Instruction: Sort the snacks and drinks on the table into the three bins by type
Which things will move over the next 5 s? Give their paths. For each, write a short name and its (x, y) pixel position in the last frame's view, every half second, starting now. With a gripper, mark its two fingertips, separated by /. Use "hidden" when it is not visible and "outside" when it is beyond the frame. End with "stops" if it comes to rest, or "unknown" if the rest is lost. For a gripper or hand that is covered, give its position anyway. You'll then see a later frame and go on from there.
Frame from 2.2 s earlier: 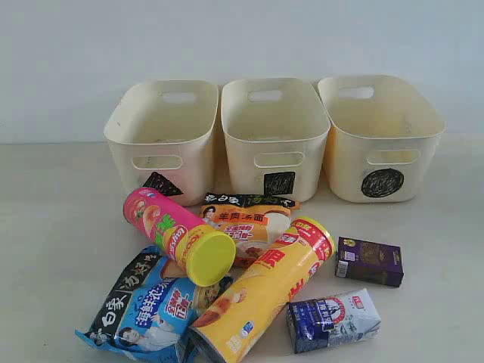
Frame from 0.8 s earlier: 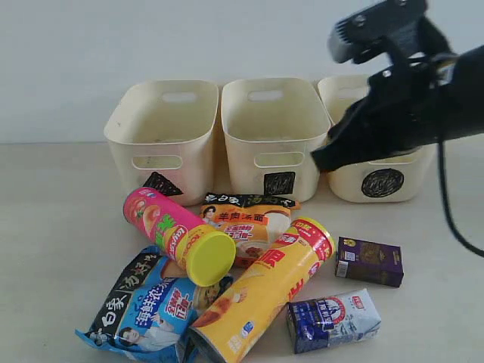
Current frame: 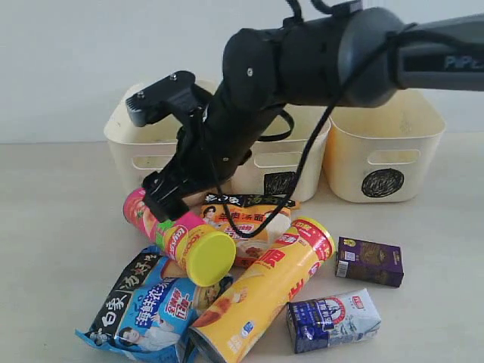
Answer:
pink chip can with yellow lid: (178, 236) (178, 236) (173, 227) (145, 180) (130, 115) (140, 73) (151, 69) (159, 90) (161, 118) (169, 145) (170, 149)
robot's right gripper: (156, 217)/(203, 178) (143, 235)/(187, 197) (150, 250)/(188, 212) (161, 250)/(188, 220) (104, 130)/(145, 107) (109, 57)/(152, 48) (134, 77)/(171, 67) (143, 109)/(177, 95) (143, 118)/(180, 103) (135, 101)/(182, 86) (148, 134)/(148, 134)

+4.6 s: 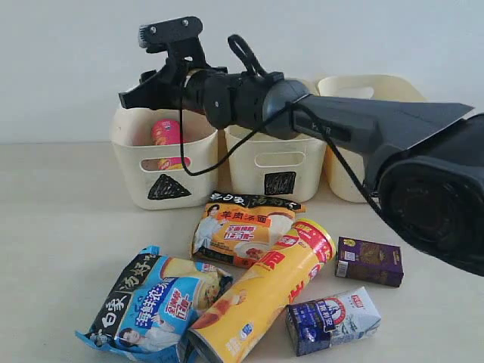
yellow chip can: (262, 293) (262, 293) (262, 293) (262, 293) (262, 293) (262, 293) (253, 245) (210, 158) (141, 69) (133, 71) (157, 81)
robot's right gripper: (140, 86)/(167, 78) (150, 142)/(150, 141) (212, 210)/(212, 210) (253, 312)/(247, 303) (286, 337)/(245, 272) (275, 330)/(241, 280) (277, 312)/(245, 269) (198, 184)/(200, 127) (122, 89)/(150, 40) (91, 72)/(120, 33) (135, 83)/(169, 60)

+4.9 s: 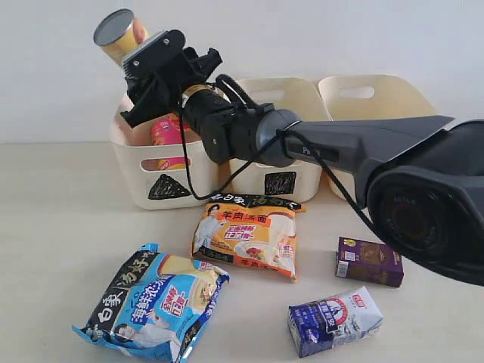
yellow chip can: (157, 79) (158, 89) (160, 100) (160, 110) (155, 120) (154, 124) stops
robot's right gripper: (130, 80)/(164, 55) (137, 86)/(175, 64) (131, 88)/(180, 63) (111, 39)/(162, 19) (120, 59)/(139, 50) (119, 132)/(119, 132) (212, 206)/(212, 206) (314, 265)/(314, 265) outside/(327, 305) (341, 358)/(314, 284) (328, 347)/(314, 312)

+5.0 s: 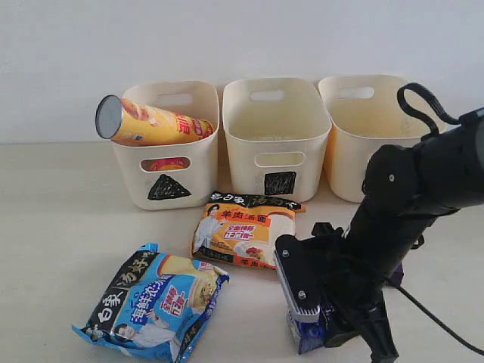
blue and white milk carton: (333, 320) (306, 226) (280, 132) (272, 106) (274, 124) (264, 138) stops
purple drink carton: (369, 262) (369, 262) (369, 262) (369, 262) (369, 262) (369, 262) (369, 262) (369, 262) (369, 260) (370, 247) (351, 171)
robot's right gripper: (328, 347)/(314, 312) (280, 137)/(303, 112) (245, 85)/(268, 69) (258, 110)/(279, 97) (254, 109)/(291, 88) (291, 105)/(291, 105) (355, 210)/(355, 210) (360, 284)/(361, 224) (366, 290)/(371, 238) (367, 271)/(368, 247) (342, 180)/(353, 156)

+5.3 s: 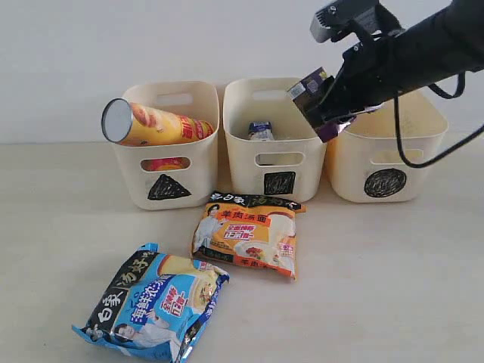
purple drink carton: (321, 105) (288, 84) (285, 114) (282, 143) (281, 161) stops
robot's left gripper: outside outside outside outside outside outside outside outside outside (72, 248)/(116, 259) (111, 280)/(153, 280)
robot's right gripper: (305, 111)/(325, 95) (273, 87)/(292, 77) (257, 114)/(292, 97) (350, 70)/(350, 70) (479, 106)/(479, 106) outside outside outside stops

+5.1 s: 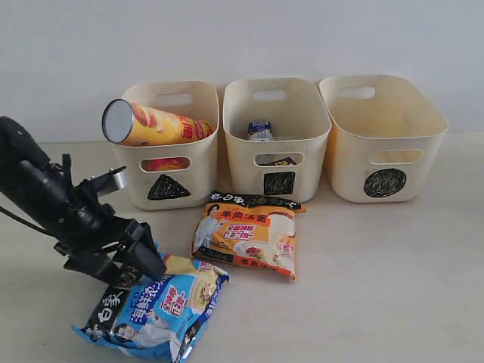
blue instant noodle packet: (153, 304) (154, 309) (154, 275) (257, 170) (374, 90) (374, 62) (372, 92) (368, 144) stops
robot's left gripper: (118, 282)/(160, 279) (145, 289)/(160, 287) (145, 242)/(155, 240) (235, 128)/(245, 125) (352, 52)/(369, 51) (340, 45)/(355, 46) (332, 55)/(363, 60) (364, 47)/(386, 55) (364, 88)/(366, 90) (363, 156)/(365, 158) (317, 210)/(319, 212)

